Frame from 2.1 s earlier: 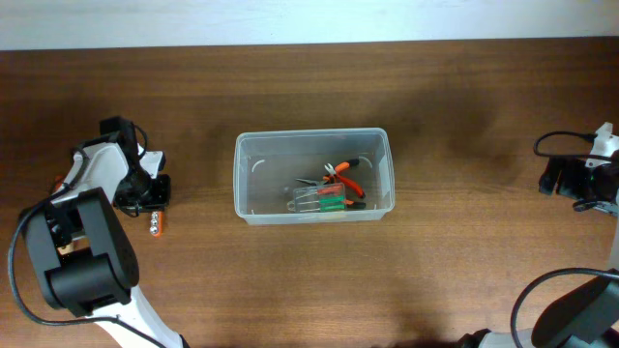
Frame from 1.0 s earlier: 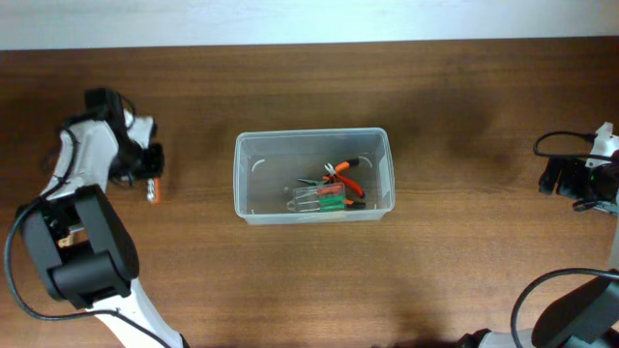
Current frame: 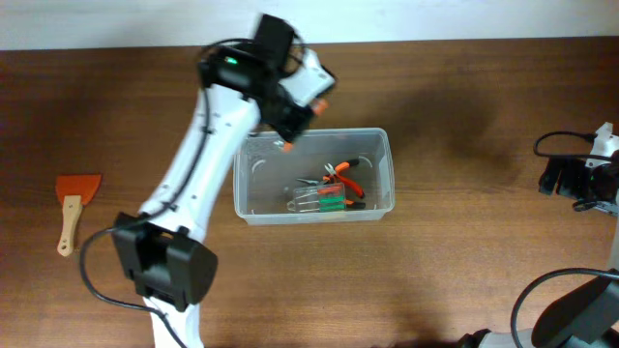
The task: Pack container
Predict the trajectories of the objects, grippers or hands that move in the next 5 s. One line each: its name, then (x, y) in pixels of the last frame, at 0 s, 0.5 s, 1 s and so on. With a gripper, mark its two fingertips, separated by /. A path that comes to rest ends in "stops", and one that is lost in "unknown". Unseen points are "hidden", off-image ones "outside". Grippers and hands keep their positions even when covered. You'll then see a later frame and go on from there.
orange socket rail: (302, 124) (320, 147) (318, 164) (311, 170) (305, 170) stops
robot's left gripper: (308, 126)/(311, 129) (320, 143)/(323, 148) (319, 165)/(322, 168) (317, 171)/(320, 176) (313, 168)/(320, 178) (295, 97)/(326, 132) (176, 83)/(227, 98) (88, 87)/(153, 88) (40, 192)/(105, 179) (2, 218)/(64, 194) (18, 207)/(77, 197)

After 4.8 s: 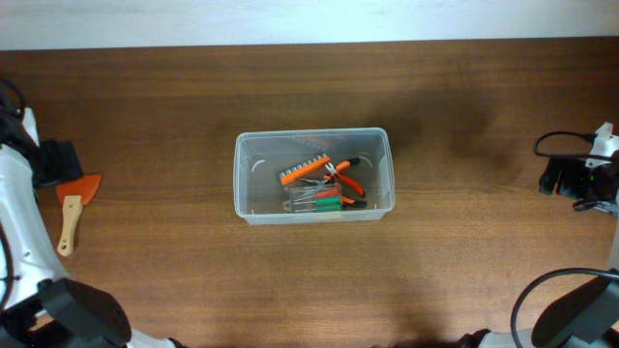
robot's left gripper: (7, 189)/(68, 174) (32, 229)/(87, 225) (19, 220)/(74, 211) (38, 222)/(88, 213) (35, 215)/(85, 209) (47, 221)/(94, 218) (53, 225)/(98, 222) (56, 230)/(100, 227) (50, 235)/(95, 230) (54, 230)/(85, 227) (59, 227)/(77, 226)

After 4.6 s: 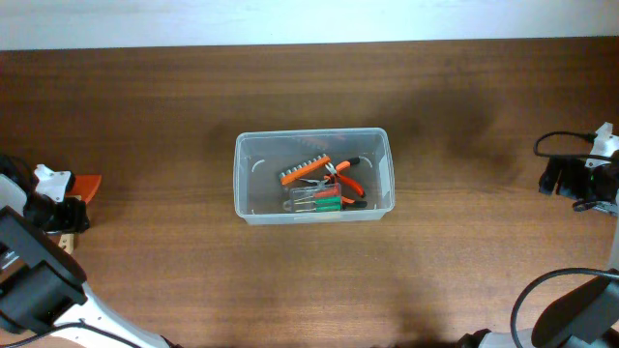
orange scraper with wooden handle: (75, 209) (75, 208) (75, 208) (76, 202) (77, 181) (83, 150) (157, 84) (290, 106) (313, 128) (322, 145) (322, 157)
robot's left gripper: (54, 230)/(84, 227) (60, 227)/(75, 226) (62, 226)/(72, 226) (71, 220)/(79, 219) (68, 198)/(75, 197) (74, 160)/(80, 160) (153, 94)/(159, 96) (274, 119)/(277, 123) (299, 136)/(302, 141) (302, 156)/(304, 160) (302, 173)/(304, 177)

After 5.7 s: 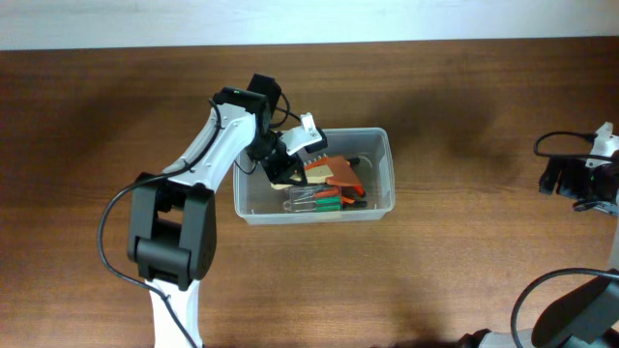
robot's left gripper: (302, 178)/(305, 182) (301, 178)/(309, 188) (304, 129)/(319, 149) (278, 66)/(308, 110) (190, 124)/(250, 185) (168, 264)/(227, 311) (180, 278)/(235, 313) (211, 211)/(261, 246) (178, 211)/(231, 228) (162, 206)/(219, 217) (163, 217)/(217, 225)

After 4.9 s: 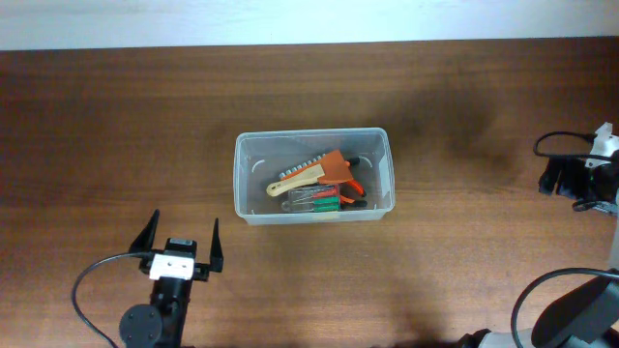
robot's right gripper: (542, 181)/(592, 197) (542, 181)/(592, 197) (542, 181)/(592, 197) (542, 181)/(592, 197) (543, 180)/(593, 196) (578, 126)/outside (484, 133)/(554, 125) (450, 198)/(515, 183) (426, 213)/(482, 195) (414, 218)/(467, 198) (410, 224)/(460, 204)

